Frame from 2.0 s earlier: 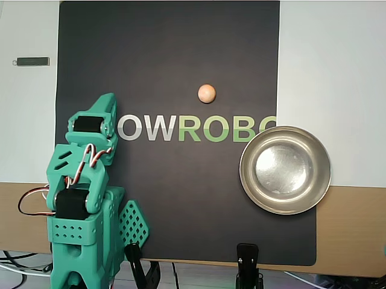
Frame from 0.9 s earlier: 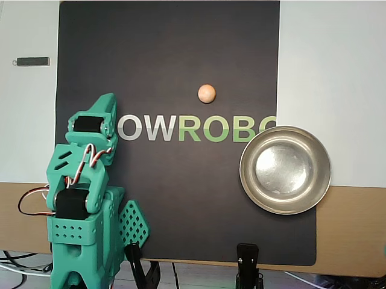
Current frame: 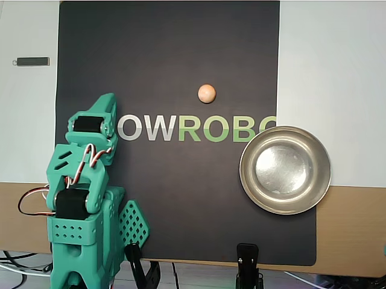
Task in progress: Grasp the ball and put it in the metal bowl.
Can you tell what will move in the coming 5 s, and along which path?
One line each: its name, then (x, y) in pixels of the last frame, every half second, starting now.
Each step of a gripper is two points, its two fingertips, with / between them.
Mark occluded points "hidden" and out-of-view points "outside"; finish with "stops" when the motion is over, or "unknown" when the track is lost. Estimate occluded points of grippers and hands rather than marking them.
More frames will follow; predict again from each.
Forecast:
teal gripper: (111, 95)/(111, 100) (111, 95)/(111, 100) (111, 95)/(111, 100) (111, 95)/(111, 100) (111, 95)/(111, 100) (111, 95)/(111, 100) (112, 96)/(112, 101) (107, 89)/(107, 93) (103, 82)/(102, 87) (102, 72)/(101, 77) (109, 64)/(109, 69)

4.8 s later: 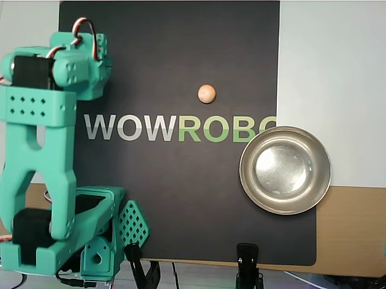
teal gripper: (107, 64)/(106, 69) (113, 64)/(113, 69) (119, 65)/(118, 70) (125, 66)/(123, 71) (133, 68)/(132, 73) (147, 72)/(145, 77) (172, 81)/(169, 85) (190, 84)/(187, 88) (203, 86)/(200, 91) (208, 87)/(205, 91) (211, 88)/(208, 92)

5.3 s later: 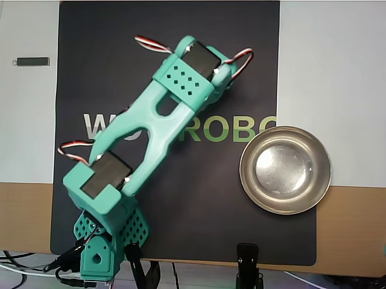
teal gripper: (212, 89)/(209, 93) (212, 85)/(207, 92) (212, 79)/(203, 90) (214, 78)/(203, 90) (215, 78)/(204, 92) (216, 77)/(204, 92) (217, 77)/(204, 92) (216, 78)/(203, 94) (214, 81)/(201, 97) stops

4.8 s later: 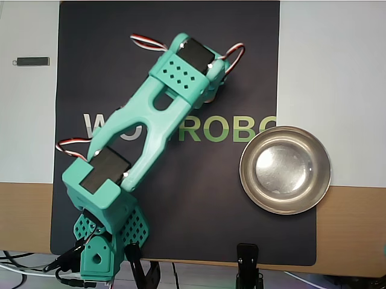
orange ball: (207, 93) hidden hidden (207, 94) (207, 94) (207, 94) (207, 92) (206, 90) (205, 88) (212, 93) (227, 104)
teal gripper: (214, 81)/(201, 98) (213, 85)/(200, 101) (214, 85)/(201, 101) (213, 85)/(200, 100) (212, 87)/(201, 101) (212, 87)/(201, 101) (212, 85)/(201, 99) (211, 83)/(200, 96) (210, 80)/(199, 94) (218, 86)/(206, 100) (233, 98)/(220, 110)

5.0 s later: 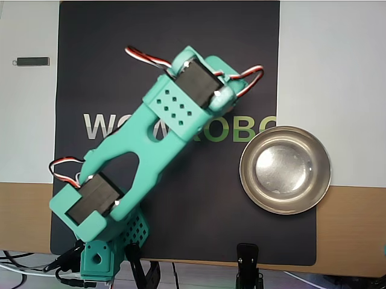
teal gripper: (233, 98)/(220, 110) (244, 108)/(230, 120) (261, 129)/(247, 139) (272, 144)/(256, 153) (280, 153)/(263, 160) (285, 156)/(269, 163) stops

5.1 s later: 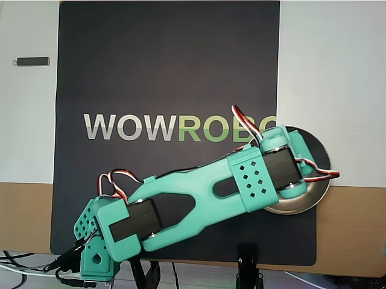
teal gripper: (286, 155)/(270, 161) (287, 154)/(270, 161) (288, 154)/(270, 161) (291, 153)/(270, 161) (293, 153)/(270, 162) (294, 156)/(271, 164) (291, 149)/(268, 159) (268, 128)/(248, 140) (225, 105)/(210, 119) (182, 81)/(172, 97) (153, 75)/(147, 91)

